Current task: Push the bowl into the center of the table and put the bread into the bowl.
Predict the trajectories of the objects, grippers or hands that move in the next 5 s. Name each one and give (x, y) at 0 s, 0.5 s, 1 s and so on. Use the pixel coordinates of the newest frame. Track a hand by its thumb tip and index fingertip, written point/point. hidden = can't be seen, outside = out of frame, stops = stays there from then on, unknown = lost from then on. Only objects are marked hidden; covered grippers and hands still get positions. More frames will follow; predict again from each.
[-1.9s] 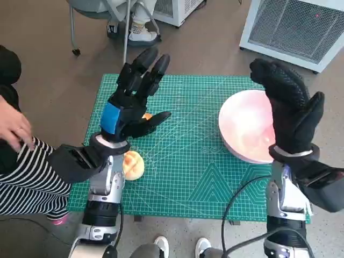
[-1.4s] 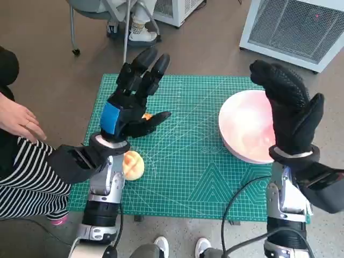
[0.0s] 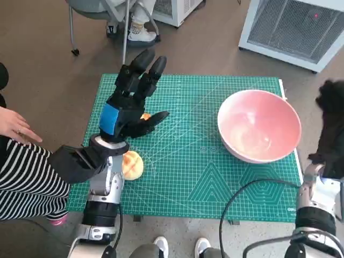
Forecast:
pink bowl: (261, 127) (256, 127) (244, 129) (228, 131) (211, 133) (208, 133) stops
left robot hand: (168, 113)/(153, 51) (167, 113)/(151, 51) (165, 114)/(148, 52) (163, 115)/(144, 53) (161, 116)/(141, 55) (158, 114)/(139, 53) (155, 112)/(138, 51) (143, 108)/(137, 51) (127, 110)/(137, 60) (124, 120)/(139, 77) (125, 129)/(142, 90)
right robot hand: (343, 108)/(326, 85) (334, 109)/(310, 97) (318, 106)/(292, 99) (299, 100)/(273, 94) (279, 93)/(253, 89) (288, 90)/(250, 78) (304, 87)/(252, 67) (312, 94)/(247, 63) (308, 106)/(238, 70) (306, 107)/(237, 72) (309, 107)/(239, 71)
human hand: (28, 144)/(41, 140) (26, 140)/(41, 137) (25, 137)/(40, 135) (26, 135)/(38, 134) (26, 133)/(36, 132) (23, 130)/(33, 129) (21, 127)/(29, 125) (19, 121)/(27, 118) (20, 118)/(27, 114) (19, 126)/(27, 122) (21, 134)/(29, 129)

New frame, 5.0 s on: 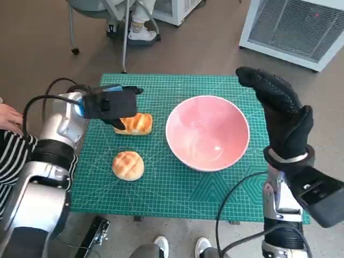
oblong bread loaf: (133, 123) (133, 123) (133, 123) (134, 123) (136, 112) (153, 104) (180, 98) (194, 110) (199, 133) (200, 142) (202, 141)
left robot hand: (125, 129)/(142, 90) (124, 136)/(142, 103) (127, 139)/(141, 108) (131, 138)/(143, 109) (133, 127)/(145, 97) (146, 116)/(163, 87) (166, 107)/(192, 78) (179, 114)/(209, 87) (186, 133)/(219, 107) (182, 137)/(218, 104) (147, 138)/(183, 92)
right robot hand: (309, 107)/(239, 71) (311, 108)/(242, 72) (313, 110)/(244, 73) (314, 111)/(245, 74) (315, 111)/(246, 74) (316, 112)/(246, 75) (316, 114)/(247, 77) (316, 116)/(247, 78) (317, 118)/(248, 80) (318, 121)/(248, 82) (318, 122)/(248, 82)
human hand: (21, 134)/(29, 129) (22, 134)/(29, 130) (19, 133)/(28, 130) (18, 132)/(28, 129) (18, 132)/(28, 129) (17, 132)/(27, 129) (16, 132)/(25, 128) (15, 132)/(24, 129) (14, 133)/(23, 131) (13, 132)/(24, 131) (11, 132)/(21, 128)

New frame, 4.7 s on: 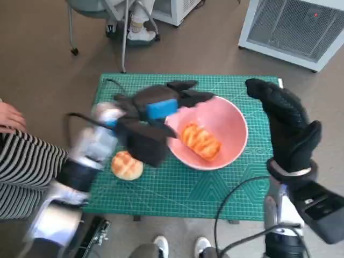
round bread bun: (128, 165) (128, 165) (128, 165) (128, 165) (128, 165) (128, 165) (129, 160) (137, 143) (164, 124) (187, 121) (197, 132)
left robot hand: (176, 135)/(213, 95) (127, 140)/(163, 90) (111, 160)/(149, 114) (104, 176)/(143, 135) (113, 181)/(147, 145) (118, 178)/(148, 152) (117, 169)/(146, 152) (123, 151)/(155, 133) (149, 132)/(183, 112) (172, 130)/(208, 107) (184, 135)/(217, 104)
right robot hand: (318, 123)/(248, 83) (318, 121)/(247, 82) (315, 120)/(245, 82) (315, 118)/(244, 81) (318, 118)/(246, 82) (319, 118)/(247, 81) (321, 118)/(248, 81) (321, 117)/(248, 81) (320, 117)/(248, 81) (323, 120)/(251, 83) (329, 121)/(256, 83)
human hand: (13, 132)/(25, 131) (10, 132)/(19, 127) (12, 130)/(26, 128) (15, 130)/(29, 128) (15, 132)/(23, 131) (15, 134)/(21, 131) (15, 134)/(19, 129) (16, 132)/(22, 128) outside outside outside

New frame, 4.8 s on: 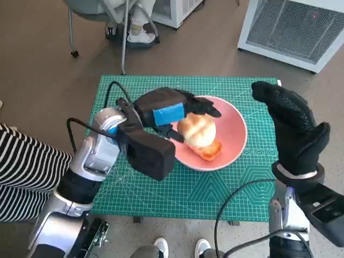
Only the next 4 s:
round bread bun: (197, 130) (196, 137) (196, 144) (195, 149) stops
left robot hand: (183, 140)/(220, 115) (184, 126)/(212, 88) (186, 113)/(203, 60) (184, 101)/(193, 38) (172, 100)/(176, 34) (162, 99)/(161, 31) (159, 98)/(156, 32) (154, 98)/(148, 35) (154, 96)/(147, 32)
right robot hand: (326, 124)/(254, 85) (333, 117)/(259, 78) (339, 111)/(265, 71) (343, 102)/(268, 63) (339, 85)/(267, 51) (335, 72)/(266, 42) (331, 72)/(263, 44) (321, 71)/(257, 46) (313, 70)/(253, 47)

